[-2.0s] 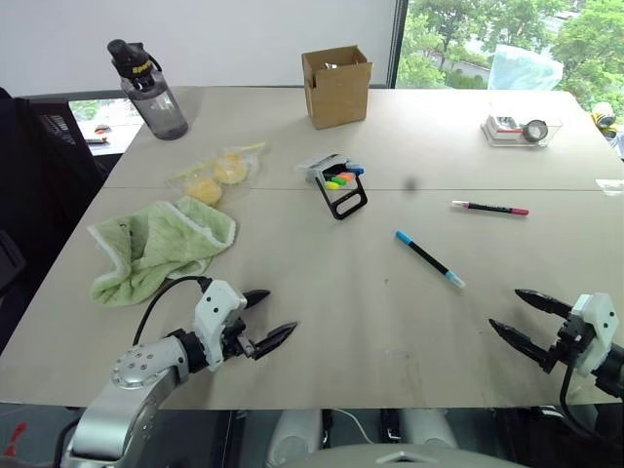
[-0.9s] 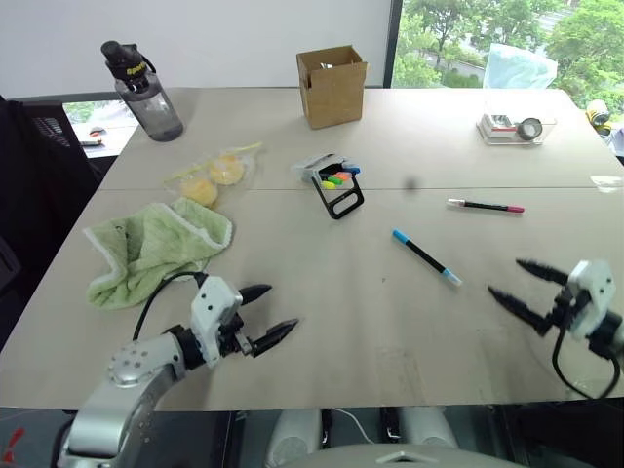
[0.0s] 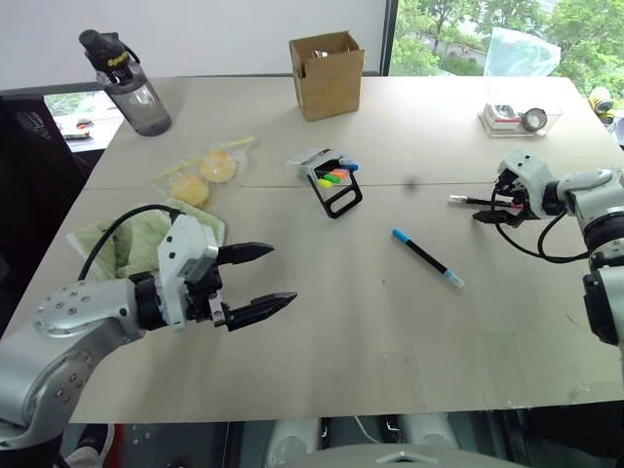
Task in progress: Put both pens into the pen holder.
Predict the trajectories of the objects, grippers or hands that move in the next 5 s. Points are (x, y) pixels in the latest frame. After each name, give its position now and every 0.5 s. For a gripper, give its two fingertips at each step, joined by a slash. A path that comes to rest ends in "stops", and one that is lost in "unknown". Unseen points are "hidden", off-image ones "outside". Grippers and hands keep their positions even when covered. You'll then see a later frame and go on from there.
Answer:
black pen with pink end: (487, 206) (486, 219) (492, 221) (424, 237) (391, 247) (376, 223) (372, 220) (355, 198) (355, 169) (354, 168) (351, 177)
left gripper: (275, 248)/(298, 293) (282, 234)/(306, 281) (291, 227)/(316, 274) (328, 181)/(355, 187) (367, 181)/(384, 186) (377, 188)/(386, 193) (375, 188)/(381, 191) (359, 167)/(364, 171) (372, 146)/(378, 157) (384, 154)/(383, 173) (380, 164)/(380, 183)
right gripper: (494, 186)/(472, 216) (487, 215)/(480, 224) (491, 217)/(487, 223) (423, 234)/(419, 240) (387, 245)/(383, 251) (374, 227)/(371, 232) (371, 217)/(364, 230) (423, 224)/(404, 240) (484, 236)/(464, 258) (493, 244)/(474, 271) (502, 225)/(477, 257)

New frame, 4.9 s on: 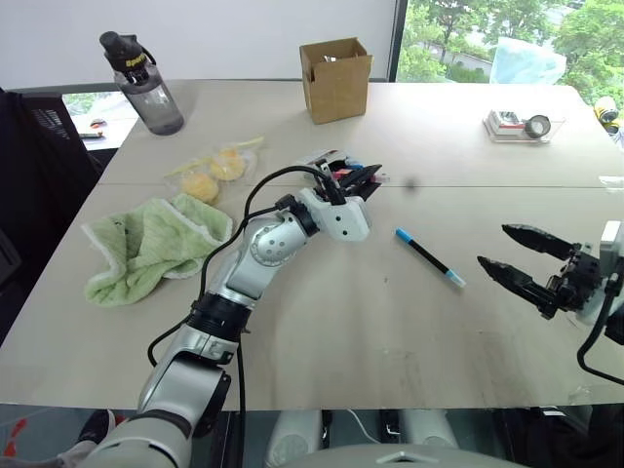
black pen with pink end: (353, 176) (345, 177) (340, 175) (333, 171) (330, 170) (330, 170) (330, 170) (330, 170) (330, 170) hidden hidden
black pen with blue ends: (429, 257) (429, 257) (429, 257) (429, 257) (429, 257) (429, 257) (433, 242) (426, 211) (414, 204) (396, 187) (380, 170)
left gripper: (382, 165)/(381, 182) (372, 160)/(373, 188) (359, 142)/(368, 191) (338, 132)/(356, 187) (333, 144)/(360, 184) (348, 141)/(382, 178) (368, 163)/(398, 183) (379, 180)/(399, 181) (397, 183)/(407, 184) (403, 171)/(408, 176) (394, 160)/(398, 167)
right gripper: (501, 226)/(477, 257) (505, 220)/(478, 253) (500, 222)/(473, 255) (496, 226)/(468, 259) (482, 245)/(457, 275) (466, 263)/(448, 282) (461, 261)/(450, 269) (450, 244)/(439, 251) (439, 246)/(424, 258) (472, 230)/(454, 248) (502, 215)/(483, 238)

